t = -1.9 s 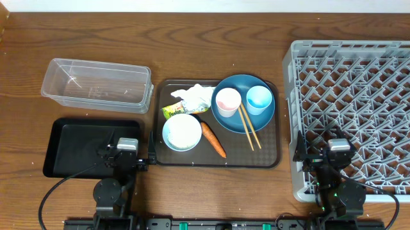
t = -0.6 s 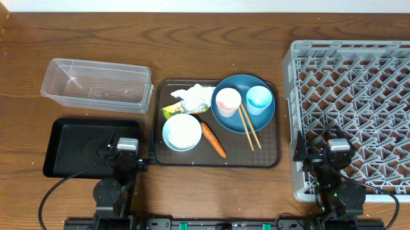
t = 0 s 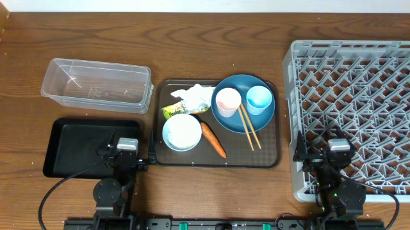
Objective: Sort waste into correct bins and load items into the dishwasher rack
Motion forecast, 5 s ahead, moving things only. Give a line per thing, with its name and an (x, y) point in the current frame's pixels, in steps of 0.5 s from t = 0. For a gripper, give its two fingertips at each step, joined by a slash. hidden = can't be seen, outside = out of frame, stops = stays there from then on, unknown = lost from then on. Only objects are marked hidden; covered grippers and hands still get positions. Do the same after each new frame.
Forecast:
robot's left gripper: (116, 128)/(151, 132) (116, 128)/(151, 132) (116, 128)/(151, 132) (116, 128)/(151, 132) (116, 128)/(151, 132) (116, 128)/(151, 132) (116, 128)/(151, 132) (116, 128)/(151, 132) (119, 128)/(153, 131) (127, 125)/(162, 136) (139, 123)/(171, 122)

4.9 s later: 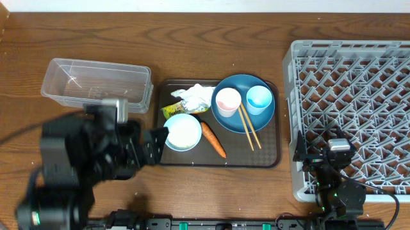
light blue bowl: (182, 132) (182, 132) (182, 132) (182, 132) (182, 132) (182, 132) (181, 133) (180, 134) (167, 134) (137, 132) (107, 130)
robot's left gripper: (135, 125)/(168, 129) (155, 127)/(169, 123) (164, 137)/(176, 135) (191, 136)/(202, 137) (194, 140)/(206, 141) (191, 138)/(203, 139) (192, 137)/(202, 138) (196, 136)/(197, 136) (194, 128)/(194, 128) (147, 116)/(147, 116) (106, 114)/(106, 114)

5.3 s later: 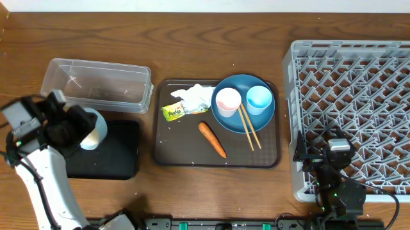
light blue bowl: (89, 128) (86, 135) (89, 135) (89, 130) (90, 129) (94, 131) (99, 133) (104, 131) (110, 130) (143, 132) (165, 142)
white rice: (88, 135) (90, 155) (94, 160) stops
robot's left gripper: (95, 115)/(95, 115) (84, 130)/(84, 130) (86, 130)/(86, 129) (86, 125)/(86, 125) (86, 125)/(86, 125) (88, 126)/(88, 126) (90, 127)/(90, 127) (94, 129)/(94, 129) (105, 125)/(105, 124) (152, 125)/(152, 125) (182, 142)/(183, 142)

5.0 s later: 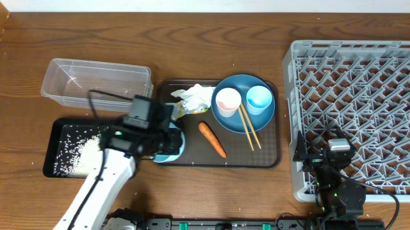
light blue bowl: (165, 142) (176, 141) (171, 135) (166, 129) (171, 133) (179, 141) (179, 144) (179, 144) (178, 143) (176, 142) (174, 142)
robot's left gripper: (182, 142)/(183, 142) (195, 145)/(196, 145) (194, 146)/(194, 146) (186, 133)/(187, 133) (192, 140)/(193, 140) (199, 150)/(200, 151) (194, 148)/(204, 151) (186, 136)/(197, 139) (207, 151)/(211, 152) (199, 151)/(200, 151) (200, 144)/(205, 145)

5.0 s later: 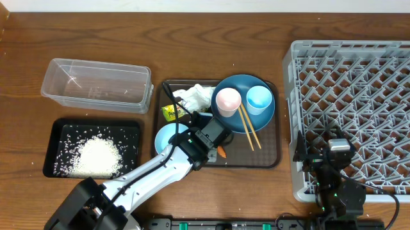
orange carrot: (212, 139) (212, 139) (212, 139) (212, 139) (210, 137) (208, 134) (168, 129) (108, 138) (91, 151) (95, 153) hidden
robot's left gripper: (200, 144)/(205, 145) (211, 138)/(219, 137) (210, 138)/(219, 136) (208, 139)/(218, 136) (207, 141)/(215, 138) (210, 137)/(216, 135) (169, 120)/(174, 117) (93, 136)/(97, 130) (86, 151)/(89, 145) (82, 151)/(92, 135) (114, 120)/(126, 108)

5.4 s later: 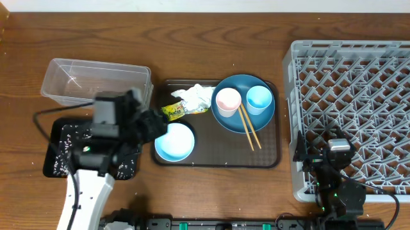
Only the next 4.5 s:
robot's left gripper: (154, 123)/(171, 117) (167, 110)/(188, 107) (164, 106)/(188, 104) (172, 99)/(195, 100) (182, 104)/(205, 109) (188, 107)/(206, 115) (190, 107)/(206, 113) (192, 107)/(203, 112) (196, 109)/(200, 111) (197, 112)/(197, 112)

